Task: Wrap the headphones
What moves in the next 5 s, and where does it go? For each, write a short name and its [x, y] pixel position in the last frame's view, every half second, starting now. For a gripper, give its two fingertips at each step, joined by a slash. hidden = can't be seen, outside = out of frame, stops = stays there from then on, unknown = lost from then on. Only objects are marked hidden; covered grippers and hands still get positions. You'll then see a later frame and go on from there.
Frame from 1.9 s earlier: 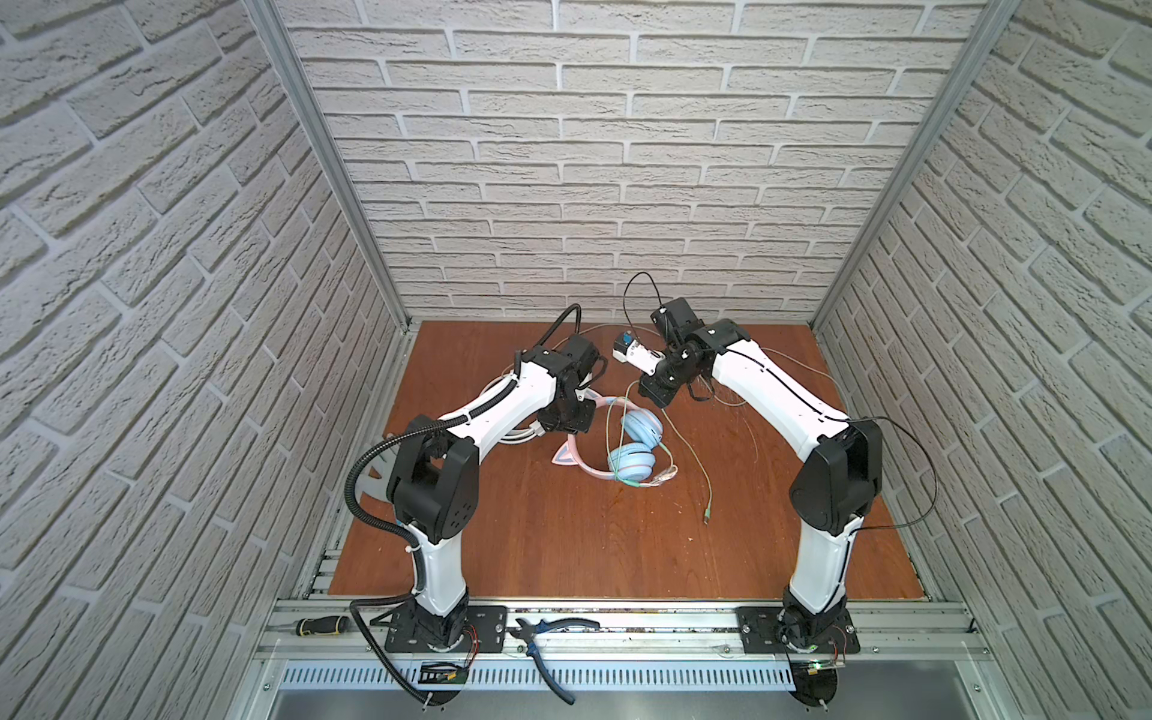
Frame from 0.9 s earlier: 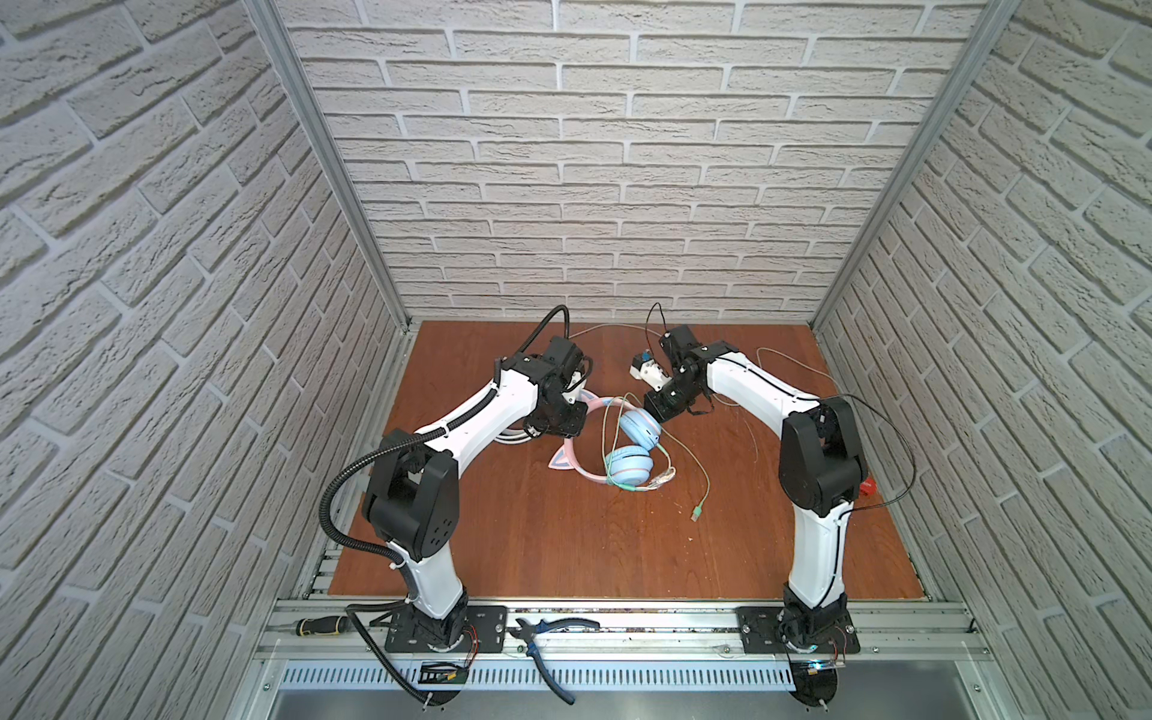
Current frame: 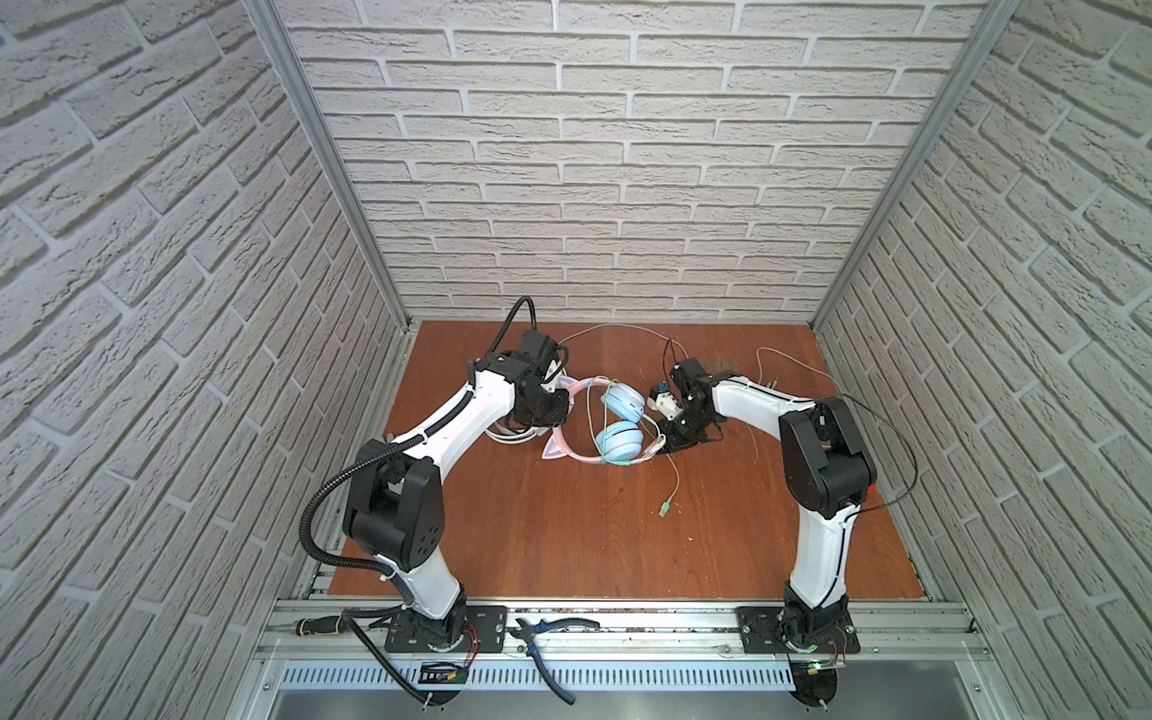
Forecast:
right gripper: [664, 446]/[670, 450] [662, 461]/[670, 464] [659, 481]/[666, 484] [662, 492]/[669, 496] [672, 508]/[680, 510] [665, 518]/[674, 520] [652, 522]/[663, 526] [644, 516]/[653, 526] [638, 514]/[649, 528] [644, 519]/[653, 531] [649, 519]/[656, 528]

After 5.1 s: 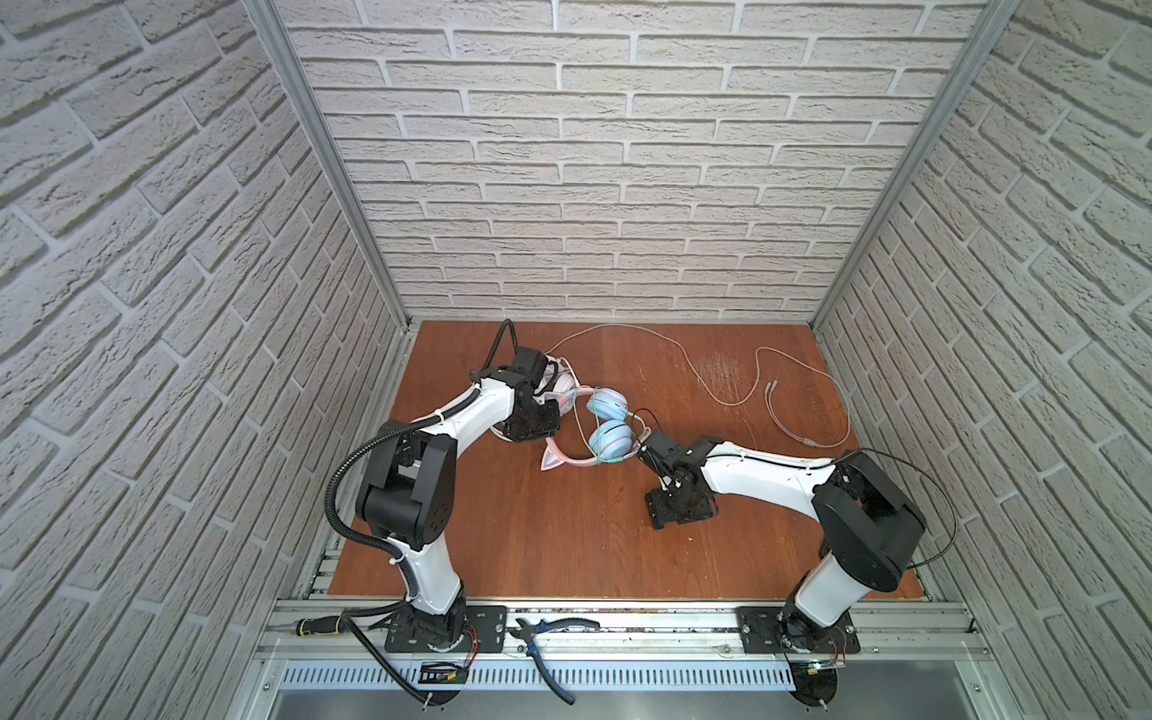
pink and blue cat-ear headphones: [592, 427] [592, 428] [593, 427] [594, 423] [595, 423] [602, 420] [610, 419] [617, 428] [622, 434] stops
left gripper: [551, 428]/[554, 421] [551, 430]/[554, 423] [551, 429]/[555, 422] [553, 425]/[556, 418] [554, 424]/[558, 417] [563, 421]/[566, 414] [573, 419]/[576, 411] [579, 428]/[582, 421] [582, 434]/[586, 427] stops
right gripper: [650, 518]/[657, 527] [651, 517]/[658, 523] [656, 518]/[661, 522] [660, 517]/[665, 521] [665, 523]/[671, 526] [671, 527]/[676, 530] [650, 508]/[655, 512] [633, 480]/[639, 484] [626, 445]/[632, 448] [618, 434]/[624, 438] [615, 433]/[623, 441]

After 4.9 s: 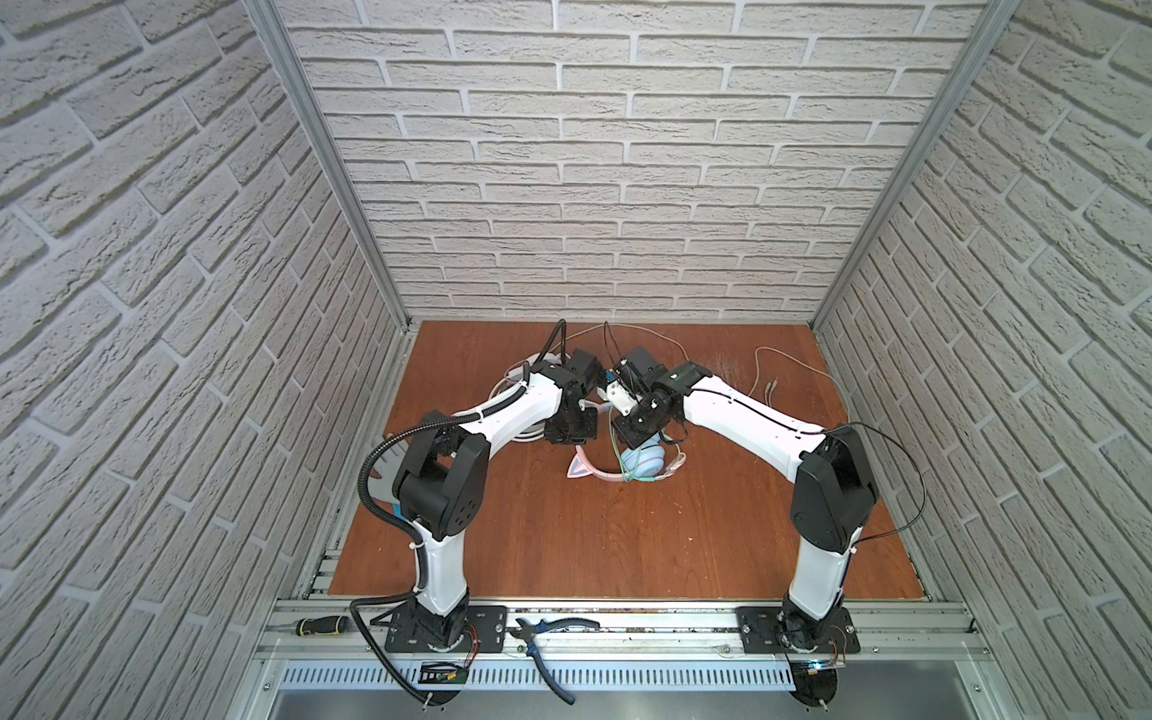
pink and blue cat-ear headphones: [623, 441] [623, 441] [624, 443] [618, 450] [600, 463] [583, 475] [574, 482] stops
left gripper: [581, 439]/[585, 432] [581, 439]/[585, 432] [581, 443]/[585, 435] [574, 450]/[578, 443] [556, 463]/[562, 457] [538, 477]/[545, 471] [528, 482]/[536, 477] [517, 482]/[537, 478] [507, 474]/[539, 467] [505, 449]/[531, 437] [503, 424]/[523, 408]
right gripper: [616, 434]/[623, 441] [614, 432]/[625, 443] [624, 422]/[635, 435] [633, 417]/[644, 433] [642, 421]/[653, 439] [650, 425]/[661, 446] [652, 428]/[663, 449] [651, 428]/[661, 450] stops

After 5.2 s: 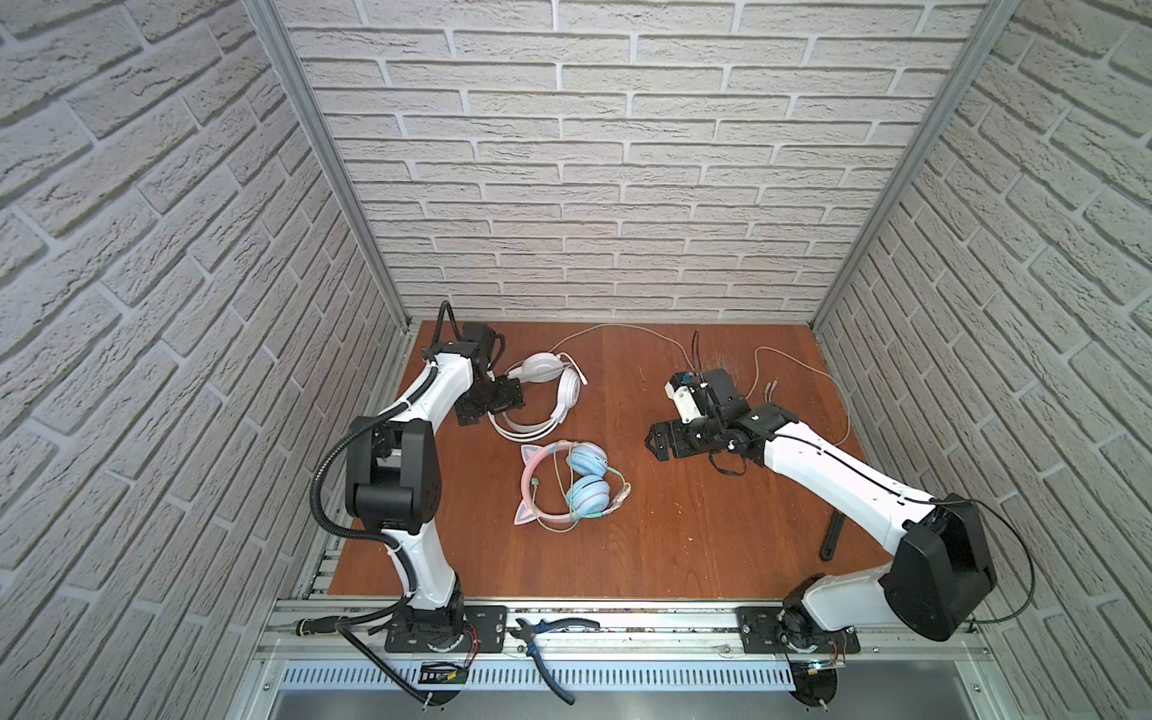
white headphones: [540, 396] [540, 396] [540, 396] [540, 396] [545, 396] [549, 396] [558, 370] [581, 340] [602, 350] [604, 357] [606, 360]
left gripper: [502, 414]/[520, 396] [495, 421]/[518, 405] [492, 426]/[517, 413] [493, 428]/[515, 418] [497, 422]/[513, 412] [501, 415]/[510, 407] [509, 379]/[513, 372] [527, 341]/[527, 334] [547, 347]/[547, 340] [550, 356]/[550, 349] [553, 360]/[553, 352]
right gripper: [646, 437]/[657, 459] [647, 436]/[658, 458] [648, 436]/[659, 457] [648, 436]/[659, 457] [651, 437]/[662, 459] [654, 439]/[665, 460] [671, 428]/[680, 449] [693, 413]/[700, 432] [682, 405]/[692, 422] [656, 391]/[668, 408] [636, 378]/[643, 396]

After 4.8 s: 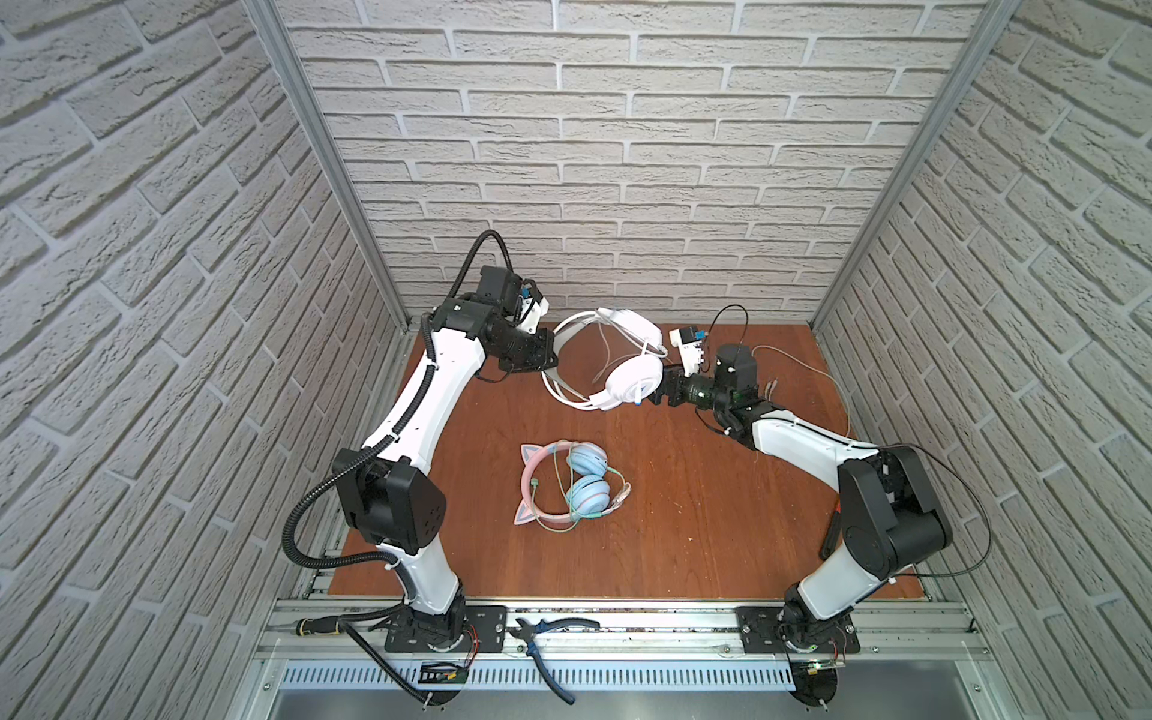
white headphones: [605, 358] [608, 362] [610, 364] [609, 361] [607, 357] [607, 356] [608, 356] [607, 358] [615, 362] [623, 373] [624, 380]
left gripper: [551, 358]/[551, 351] [555, 362]/[555, 354] [558, 364]/[558, 356] [556, 363]/[556, 355] [553, 361]/[553, 354] [554, 361]/[554, 354] [556, 362]/[556, 355] [555, 363]/[555, 356] [563, 365]/[563, 358] [571, 373]/[571, 365] [572, 380]/[572, 373]
right gripper: [650, 383]/[655, 401] [615, 370]/[624, 388] [593, 363]/[604, 381] [607, 379]/[615, 394] [631, 390]/[637, 402] [603, 384]/[620, 404] [590, 376]/[605, 395] [609, 395]/[616, 404] [665, 400]/[670, 406] [698, 414]/[702, 419] [693, 435]/[697, 440]

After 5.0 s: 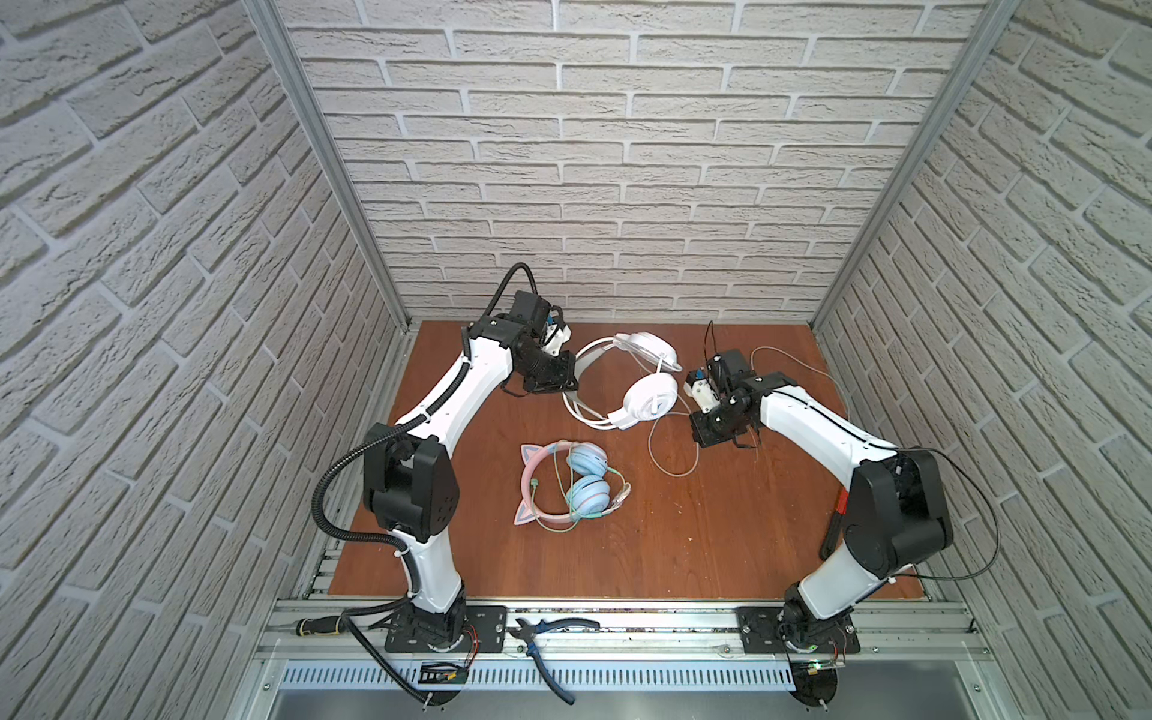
white headphones: [625, 380] [619, 380] [619, 380] [623, 369] [621, 366] [616, 362] [600, 353] [603, 353] [603, 356] stops
left gripper: [572, 380]/[572, 373] [569, 380]/[569, 373] [569, 380]/[569, 373] [570, 369]/[570, 361] [569, 366]/[569, 359] [564, 364]/[564, 357] [550, 362]/[550, 355] [552, 362]/[552, 355] [553, 367]/[553, 360] stops
right gripper: [695, 434]/[698, 439] [670, 452]/[673, 457] [666, 430]/[670, 437] [659, 422]/[662, 429] [657, 427]/[661, 433] [665, 440]/[669, 445] [696, 433]/[698, 438] [722, 434]/[725, 439] [715, 451]/[720, 454] [687, 464]/[692, 467] [662, 465]/[668, 468]

